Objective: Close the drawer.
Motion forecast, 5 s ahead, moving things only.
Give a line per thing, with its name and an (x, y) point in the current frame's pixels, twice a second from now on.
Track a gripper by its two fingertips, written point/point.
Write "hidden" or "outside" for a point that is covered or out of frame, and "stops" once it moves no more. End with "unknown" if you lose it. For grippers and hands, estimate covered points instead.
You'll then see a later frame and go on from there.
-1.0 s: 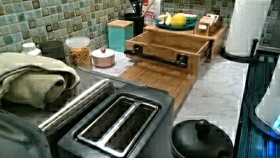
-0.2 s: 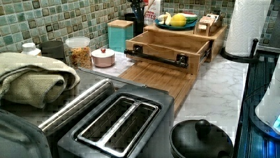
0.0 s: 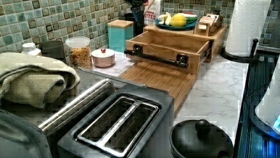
wooden drawer with black handle: (168, 51) (168, 51) (168, 51) (168, 51) (168, 51) (169, 50) (174, 47) (178, 43) (183, 39) stops
black robot gripper: (138, 26)/(141, 26) (138, 37)/(141, 37) (139, 52)/(142, 52) (140, 64)/(143, 63) (145, 71)/(148, 71) (148, 65)/(151, 65) (154, 59)/(157, 59) (160, 54)/(163, 53) (167, 49)/(170, 48) stops

